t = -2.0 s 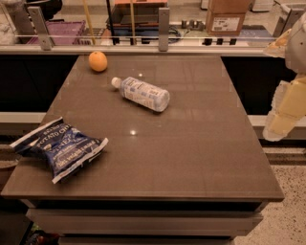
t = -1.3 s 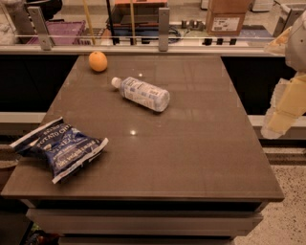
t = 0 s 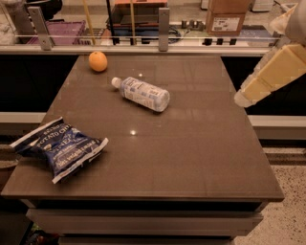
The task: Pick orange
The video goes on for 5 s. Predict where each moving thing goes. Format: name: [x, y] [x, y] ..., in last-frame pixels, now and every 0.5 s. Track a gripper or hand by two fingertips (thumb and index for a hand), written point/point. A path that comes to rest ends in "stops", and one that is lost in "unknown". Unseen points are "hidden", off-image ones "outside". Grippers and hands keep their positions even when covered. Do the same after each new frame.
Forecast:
robot gripper: [240, 102]/[244, 93] [224, 89]/[229, 80] [206, 76]/[211, 67] [186, 63]/[191, 55] [174, 55]/[179, 48] [167, 51]/[172, 44] [152, 49]/[157, 43] [136, 50]/[141, 43] [123, 50]/[127, 43] [112, 49]/[117, 42] [101, 48]/[106, 41]

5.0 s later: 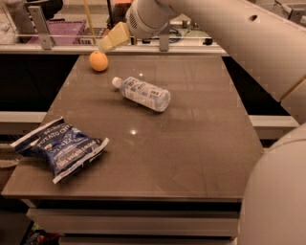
robot gripper: [101, 48]/[106, 41] [94, 52]/[99, 44] [87, 56]/[93, 48] [80, 58]/[86, 50] [80, 59]/[86, 50] [84, 61]/[89, 52] [88, 64]/[93, 55] [87, 65]/[92, 55] [84, 65]/[89, 55] [81, 65]/[87, 55] [79, 65]/[85, 55]

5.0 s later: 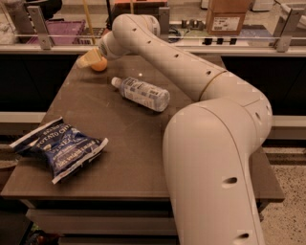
orange: [98, 62] [98, 62] [99, 61] [99, 61] [98, 61] [99, 59] [101, 55] [106, 49] [109, 42] [111, 35] [109, 26]
robot gripper: [79, 65]/[85, 55] [83, 64]/[88, 55] [89, 64]/[93, 56] [89, 64]/[93, 56] [89, 64]/[92, 56] [89, 61]/[93, 53] [91, 56]/[95, 48] [96, 50]/[99, 43] [98, 43]/[102, 36] [99, 35]/[103, 28] [98, 26]/[102, 20]

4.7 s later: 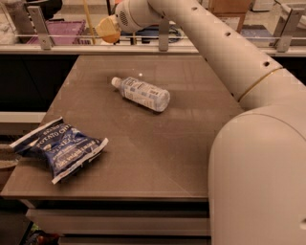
orange: [110, 32] [109, 23] [108, 20] [107, 20] [105, 22] [100, 30] [91, 53] [84, 69] stops
robot gripper: [99, 32]/[103, 25] [97, 23]/[101, 17] [95, 20]/[100, 14] [94, 21]/[99, 15] [92, 22]/[97, 16] [89, 25]/[94, 19] [85, 29]/[91, 23] [86, 32]/[92, 25] [99, 27]/[105, 21] [117, 16]/[122, 11] [134, 9]/[138, 5]
human hand: outside outside outside [87, 47]/[99, 56] [88, 37]/[107, 47] [90, 27]/[115, 37] outside outside outside outside outside

